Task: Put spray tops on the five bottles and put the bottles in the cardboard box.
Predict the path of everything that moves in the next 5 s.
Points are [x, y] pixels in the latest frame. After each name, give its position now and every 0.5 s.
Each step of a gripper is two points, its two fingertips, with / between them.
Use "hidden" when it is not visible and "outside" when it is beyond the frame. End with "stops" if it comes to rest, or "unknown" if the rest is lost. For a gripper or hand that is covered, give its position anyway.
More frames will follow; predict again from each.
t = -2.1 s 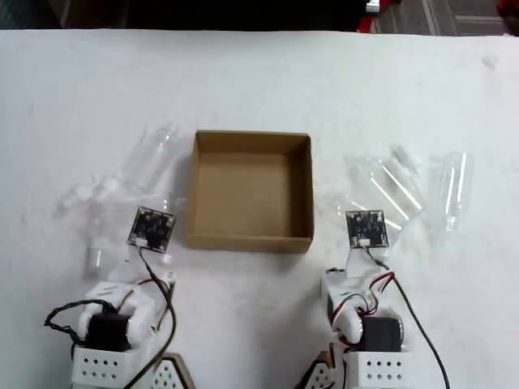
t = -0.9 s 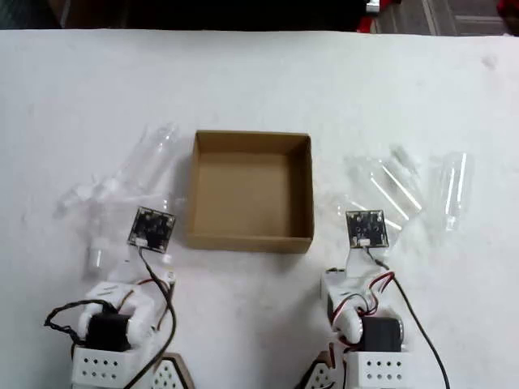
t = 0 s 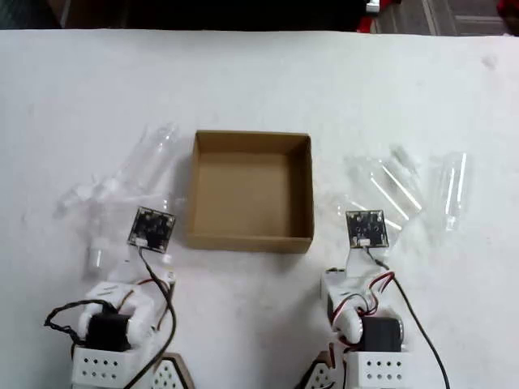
right gripper: [334, 269]/[345, 269] [334, 269]/[345, 269] [334, 269]/[345, 269] [334, 269]/[345, 269] [334, 269]/[345, 269] [334, 269]/[345, 269] [335, 258]/[345, 258] [328, 208]/[342, 205] [293, 187]/[332, 174] [325, 193]/[368, 187] [346, 188]/[388, 189]

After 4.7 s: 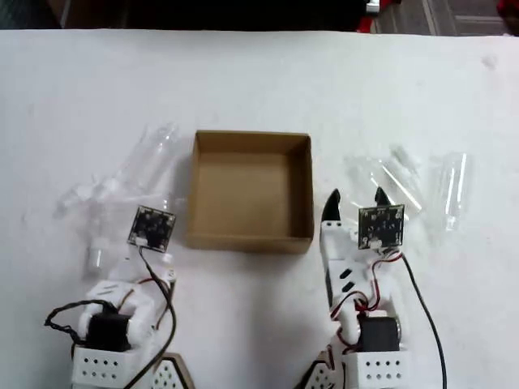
left gripper: [133, 269]/[143, 271] [133, 269]/[143, 271] [128, 261]/[138, 266] [123, 248]/[132, 255] [122, 234]/[131, 242] [123, 218]/[133, 226] [124, 202]/[135, 210] [132, 147]/[146, 158] [153, 118]/[170, 129] [154, 118]/[174, 130] [154, 118]/[178, 131]
right gripper: [337, 189]/[379, 187] [352, 188]/[393, 191] [358, 188]/[381, 191] [358, 189]/[364, 190] [358, 189]/[364, 190] [358, 189]/[364, 190] [358, 189]/[364, 190] [358, 189]/[364, 190] [358, 189]/[375, 189] stops

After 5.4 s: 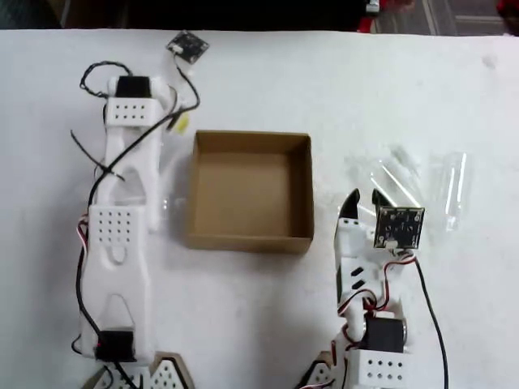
clear plastic bottle: [149, 160] [149, 160] [149, 160] [151, 155] [156, 143] [170, 105] [155, 101] [169, 111] [191, 123] [214, 134] [210, 137]
left gripper: [155, 118]/[182, 132] [158, 122]/[182, 137] [161, 126]/[183, 142] [164, 117]/[182, 130] [167, 96]/[187, 105] [179, 29]/[210, 35] [153, 13]/[188, 23] [163, 32]/[195, 43] [185, 58]/[212, 66] [207, 83]/[229, 90] [202, 94]/[220, 97]

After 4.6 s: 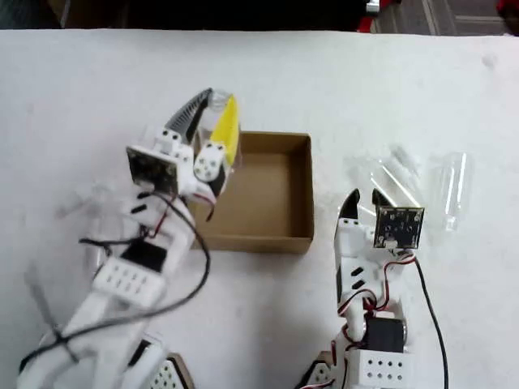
clear plastic bottle: [218, 136] [208, 138] [212, 144] [215, 148] [218, 157] [220, 158] [218, 157] [217, 157] [213, 153] [207, 146] [204, 146]
left gripper: [212, 88]/[233, 95] [200, 96]/[217, 98] [212, 104]/[230, 106] [214, 106]/[237, 110] [195, 101]/[247, 106] [182, 113]/[237, 112] [186, 116]/[231, 117] [190, 120]/[224, 122] [192, 115]/[219, 117] [193, 108]/[219, 109] [196, 110]/[220, 114]

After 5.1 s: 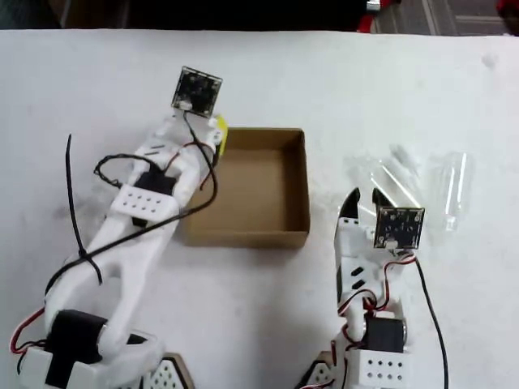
left gripper: [197, 110]/[221, 116] [196, 110]/[219, 115] [189, 113]/[224, 117] [174, 122]/[239, 122] [119, 173]/[183, 189] [102, 207]/[148, 245] [99, 205]/[134, 240] [119, 199]/[154, 232] [138, 188]/[173, 224] [146, 188]/[173, 227] [145, 181]/[169, 221]

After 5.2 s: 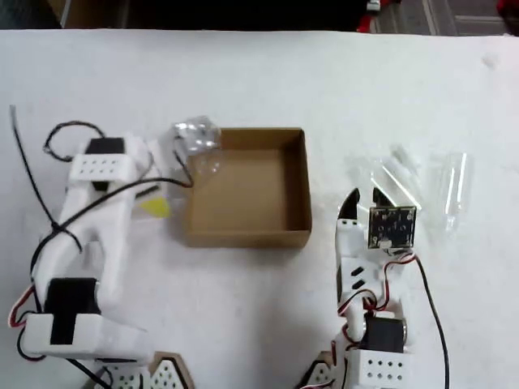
left gripper: [144, 174]/[169, 215] [165, 186]/[180, 227] [176, 189]/[187, 222] [178, 194]/[185, 211] [175, 190]/[185, 216] [175, 190]/[185, 215] [175, 190]/[184, 214] [175, 190]/[184, 214] [175, 191]/[182, 218] [175, 189]/[182, 215] [174, 186]/[181, 211]

